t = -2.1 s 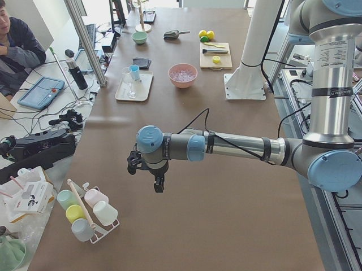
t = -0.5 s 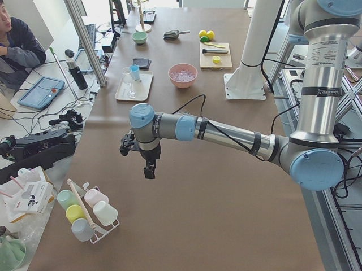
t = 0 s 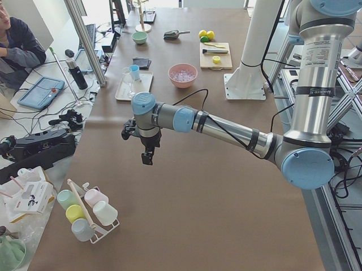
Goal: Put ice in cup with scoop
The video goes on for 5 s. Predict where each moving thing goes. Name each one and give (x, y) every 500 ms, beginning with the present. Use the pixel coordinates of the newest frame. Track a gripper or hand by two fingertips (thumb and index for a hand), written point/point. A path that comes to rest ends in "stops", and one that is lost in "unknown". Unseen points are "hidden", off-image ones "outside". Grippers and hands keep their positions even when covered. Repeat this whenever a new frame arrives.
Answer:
metal scoop: (174, 34) (174, 34) (174, 34) (174, 34) (174, 34) (174, 34) (174, 34) (173, 32) (171, 28) (165, 23) (168, 25)
human hand: (6, 50)/(8, 53) (4, 62)/(4, 67) (3, 73)/(2, 79) (5, 75)/(4, 82) (5, 76)/(5, 83) (5, 76)/(5, 83) (5, 76)/(5, 83) (5, 76)/(5, 83) (5, 76)/(5, 83) (3, 73)/(2, 79) outside
robot's left gripper: (152, 160)/(159, 145) (157, 131)/(167, 118) (167, 107)/(179, 100) (171, 98)/(184, 93) (174, 96)/(188, 95) (175, 93)/(188, 93) stops
robot's right gripper: (180, 4)/outside (176, 11)/(176, 6) (174, 20)/(175, 15) (176, 28)/(177, 24) (180, 31)/(181, 27) (184, 36)/(184, 32) (186, 38)/(186, 34) (187, 38)/(187, 36) (185, 32)/(185, 31) (178, 25)/(178, 24) (173, 24)/(171, 23)

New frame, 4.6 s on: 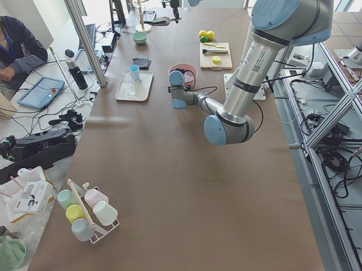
metal scoop: (163, 21) (169, 26) (175, 30) (181, 35) (181, 41) (181, 47) (182, 51) (183, 56) (183, 60) stops
robot's right gripper: (177, 24)/(176, 23) (172, 25)/(170, 24) (175, 26)/(172, 25) (182, 26)/(179, 26) (181, 28)/(179, 29) (180, 33)/(177, 34) (183, 38)/(180, 39) (184, 41)/(181, 42) (183, 43)/(180, 44) (182, 47)/(180, 47) (183, 51)/(180, 51)

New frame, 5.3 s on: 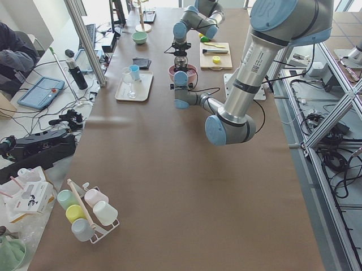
metal scoop: (181, 62) (180, 64) (179, 66) (178, 67) (177, 68) (178, 67) (179, 64) (178, 59) (172, 52) (167, 44) (160, 41)
robot's left gripper: (175, 89)/(188, 88) (175, 89)/(187, 88) (175, 89)/(187, 89) (175, 90)/(187, 89) (175, 90)/(187, 90) (175, 91)/(187, 90) (175, 91)/(187, 90) (174, 91)/(187, 90) (172, 92)/(184, 91) (170, 95)/(184, 93) (158, 107)/(171, 102)
robot's right gripper: (184, 51)/(181, 51) (184, 54)/(181, 54) (183, 59)/(180, 58) (183, 61)/(181, 60) (182, 63)/(180, 62) (181, 64)/(179, 64) (182, 62)/(180, 62) (186, 56)/(184, 55) (183, 44)/(180, 43) (179, 42)/(177, 41) (173, 41)/(172, 40)

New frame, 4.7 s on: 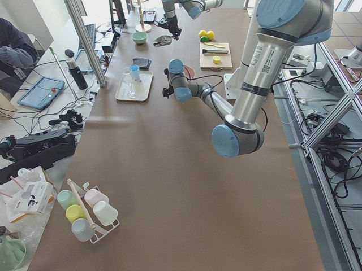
metal scoop: (164, 41) (157, 41) (150, 42) (142, 44) (140, 45) (139, 47) (139, 49) (140, 51) (141, 52) (143, 50) (145, 39)
robot's left gripper: (166, 99)/(179, 96) (153, 117)/(166, 111) (151, 147)/(162, 137) (156, 181)/(165, 166) (161, 204)/(165, 183) (163, 208)/(165, 187) (164, 212)/(166, 191) (166, 215)/(168, 194) stops
robot's right gripper: (177, 41)/(175, 40) (169, 41)/(168, 40) (161, 40)/(160, 39) (159, 38)/(158, 37) (158, 40)/(156, 39) (157, 41)/(155, 40) (157, 41)/(155, 40) (157, 42)/(156, 41) (158, 42)/(156, 41) (158, 42)/(156, 41) (162, 33)/(160, 32)

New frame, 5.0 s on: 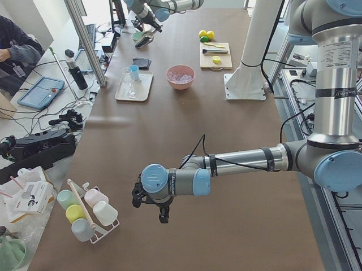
metal scoop: (145, 39) (155, 28) (164, 17) (169, 13) (171, 15) (171, 22) (172, 29) (173, 30) stops
human hand: (2, 53)/(1, 59) (10, 58)/(9, 64) (19, 63)/(17, 69) (22, 64)/(20, 71) stops
robot's right gripper: (162, 33)/(160, 32) (173, 21)/(171, 20) (182, 17)/(181, 15) (185, 19)/(185, 17) (184, 24)/(184, 23) (184, 31)/(184, 30) (186, 35)/(186, 34) (187, 36)/(188, 35) (187, 37)/(188, 36) (182, 34)/(184, 31) (174, 18)/(177, 16)

